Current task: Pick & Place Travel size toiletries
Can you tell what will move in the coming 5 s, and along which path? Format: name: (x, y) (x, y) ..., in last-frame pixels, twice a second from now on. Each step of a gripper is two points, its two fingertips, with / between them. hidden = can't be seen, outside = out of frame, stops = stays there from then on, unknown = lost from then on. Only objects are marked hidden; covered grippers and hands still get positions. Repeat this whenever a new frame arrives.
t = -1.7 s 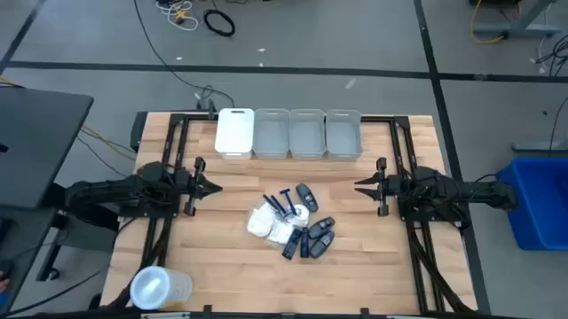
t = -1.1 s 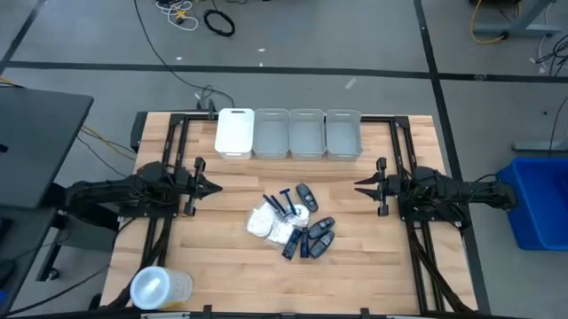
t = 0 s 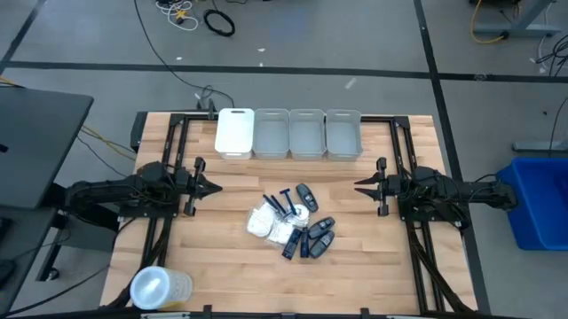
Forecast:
robot's right gripper: (355, 189)/(355, 184) (355, 189)/(355, 184) (355, 189)/(355, 184) (355, 189)/(355, 184) (355, 189)/(355, 184) (355, 189)/(355, 184) (356, 187)/(356, 182) (361, 175)/(361, 170) (360, 171)/(361, 166) (346, 168)/(346, 163) (329, 168)/(329, 163)

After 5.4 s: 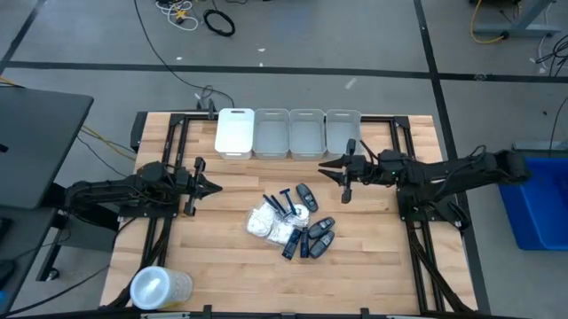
robot's right gripper: (318, 169)/(319, 164) (314, 170)/(315, 166) (315, 166)/(315, 161) (307, 169)/(308, 165) (299, 170)/(300, 166) (303, 174)/(306, 171) (303, 182)/(308, 178) (303, 188)/(314, 180) (302, 191)/(315, 182) (301, 197)/(313, 188) (300, 201)/(314, 192)

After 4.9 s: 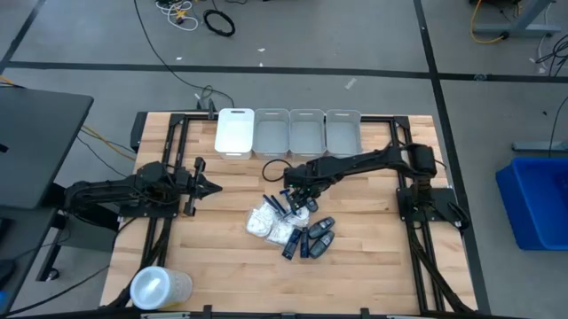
dark gray oval toiletry bottle: (307, 198) (307, 198) (307, 198) (307, 198) (306, 197) (307, 197) (306, 193) (304, 189) (304, 178) (306, 160) (310, 145)
robot's right gripper: (300, 201)/(313, 191) (301, 202)/(314, 193) (302, 201)/(311, 194) (302, 201)/(311, 194) (300, 201)/(310, 194) (301, 201)/(311, 194) (301, 197)/(312, 190) (301, 193)/(311, 186) (301, 187)/(310, 180) (299, 160)/(309, 154) (302, 147)/(311, 142)

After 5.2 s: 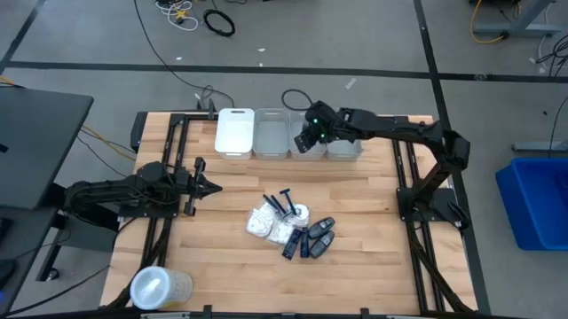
robot's right gripper: (302, 137)/(311, 132) (305, 127)/(314, 122) (304, 132)/(314, 127) (304, 137)/(313, 132) (303, 141)/(314, 135) (301, 140)/(312, 134) (295, 150)/(304, 141) (290, 172)/(295, 162) (289, 187)/(293, 174) (291, 203)/(292, 189) (305, 210)/(305, 196)

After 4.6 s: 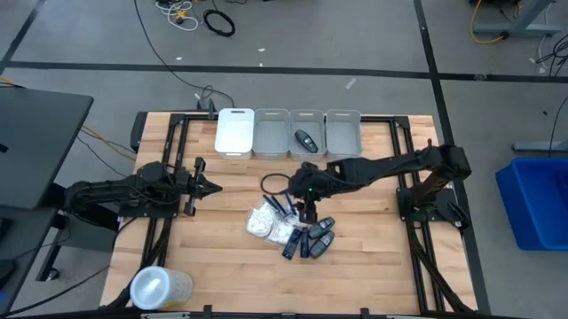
robot's right gripper: (293, 206)/(293, 192) (309, 209)/(308, 196) (320, 217)/(313, 203) (325, 223)/(314, 207) (322, 229)/(312, 215) (320, 232)/(311, 219) (321, 237)/(311, 223) (321, 237)/(312, 225) (320, 236)/(313, 226) (320, 235)/(313, 225) (321, 229)/(313, 218)

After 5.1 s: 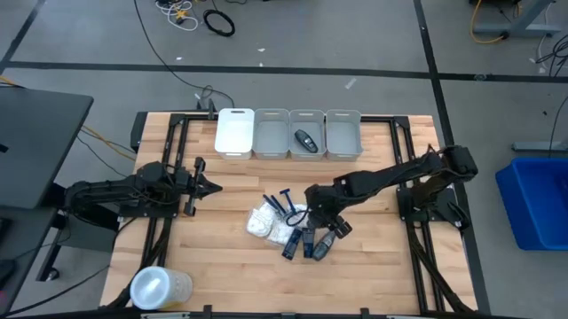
dark gray oval toiletry bottle: (320, 218) (313, 189) (310, 152) (315, 127) (319, 119) (316, 122) (314, 126) (312, 130) (311, 134) (311, 135) hidden
robot's right gripper: (321, 226)/(312, 215) (312, 201)/(308, 188) (304, 165)/(305, 153) (308, 135)/(314, 125) (311, 119)/(319, 110) (308, 120)/(315, 112) (306, 127)/(313, 119) (305, 127)/(314, 119) (305, 128)/(314, 119) (300, 130)/(308, 119) (291, 154)/(296, 139)

